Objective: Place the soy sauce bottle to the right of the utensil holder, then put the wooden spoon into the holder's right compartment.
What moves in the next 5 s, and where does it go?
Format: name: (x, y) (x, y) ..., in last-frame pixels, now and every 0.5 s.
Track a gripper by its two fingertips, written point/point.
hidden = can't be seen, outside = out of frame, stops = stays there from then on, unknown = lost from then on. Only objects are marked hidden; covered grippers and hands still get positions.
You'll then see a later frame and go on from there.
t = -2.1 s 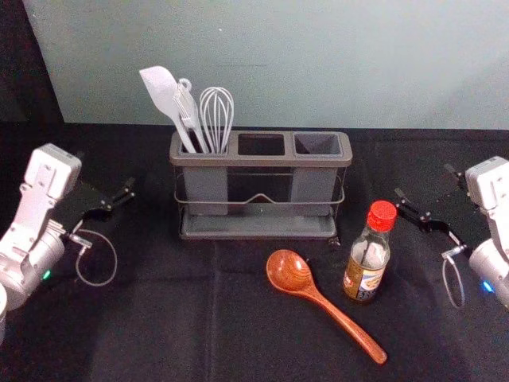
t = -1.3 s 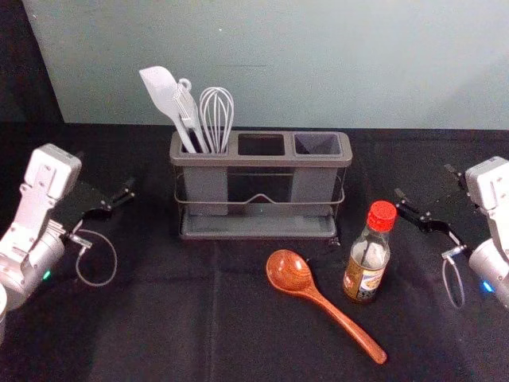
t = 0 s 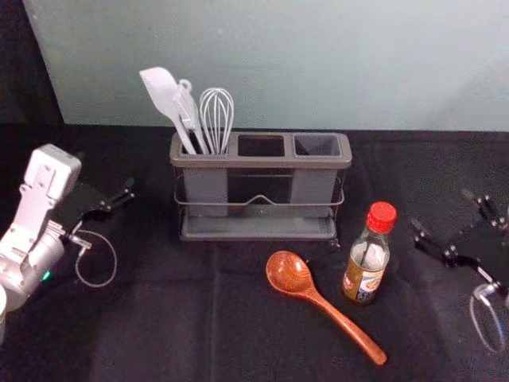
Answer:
soy sauce bottle with red cap: (368, 255) (368, 255) (368, 255) (368, 255) (368, 255) (368, 256) (369, 255) (386, 239) (401, 220) (386, 200) (374, 190)
robot's right gripper: (414, 225)/(462, 196) (414, 267)/(457, 230) (374, 262)/(412, 225) (352, 239)/(391, 207) (348, 233)/(389, 201) (353, 231)/(377, 210) (361, 224)/(377, 211) (386, 205)/(403, 192) (400, 184)/(418, 174) (382, 164)/(399, 156) (373, 153)/(390, 146)

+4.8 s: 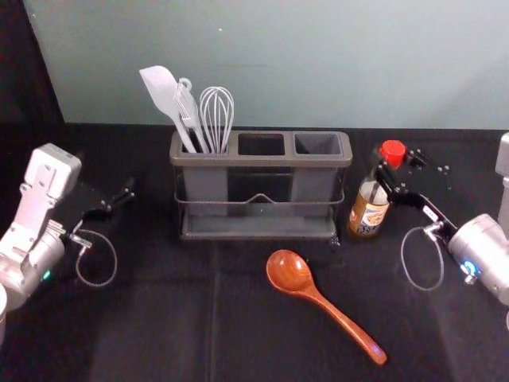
soy sauce bottle with red cap: (376, 192) (371, 188) (364, 189) stops
robot's right gripper: (374, 156)/(391, 149) (369, 151)/(386, 144) (362, 153)/(388, 143) (359, 154)/(402, 137) (371, 140)/(416, 122) (343, 178)/(387, 150) (296, 272)/(334, 236) (295, 294)/(331, 259) (294, 294)/(331, 259) (304, 322)/(337, 284) (291, 304)/(324, 267)

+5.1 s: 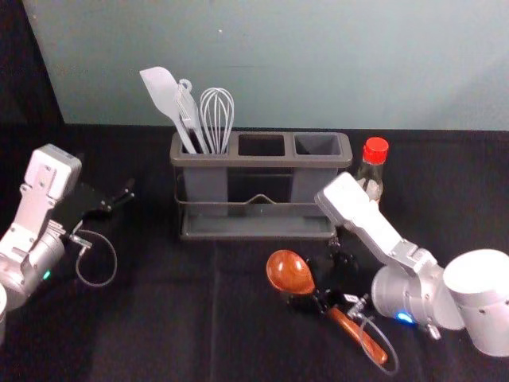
wooden spoon: (320, 300) (320, 300) (320, 300) (320, 300) (320, 300) (320, 300) (331, 292) (351, 279) (374, 234) (381, 218) (384, 212)
robot's right gripper: (286, 299)/(318, 263) (273, 288)/(306, 254) (268, 288)/(301, 255) (268, 291)/(300, 256) (267, 292)/(298, 257) (268, 290)/(297, 259) (278, 279)/(306, 250) (298, 262)/(328, 233) (324, 205)/(362, 175) (342, 181)/(388, 152) (341, 180)/(388, 152)

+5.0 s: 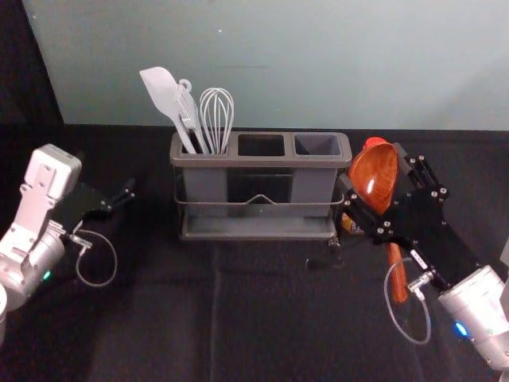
wooden spoon: (384, 212) (369, 163) (355, 114) (337, 69) (322, 42) (315, 55) (317, 77) (318, 99) (317, 118) (307, 145) (306, 141)
robot's right gripper: (341, 180)/(388, 152) (342, 172)/(389, 144) (323, 87)/(370, 61) (295, 36)/(340, 9) (281, 13)/outside (276, 21)/outside (283, 46)/(327, 25) (289, 66)/(331, 48) (288, 83)/(329, 65) (288, 86)/(337, 65) (293, 77)/(344, 56)

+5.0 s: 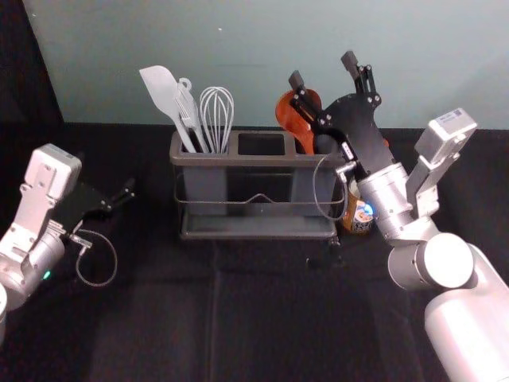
robot's right gripper: (293, 77)/(344, 56) (367, 20)/(428, 4) (439, 28)/(505, 16) (418, 92)/(474, 82) (401, 140)/(452, 128) (396, 156)/(444, 136) (401, 161)/(449, 141) (405, 163)/(454, 145) stops

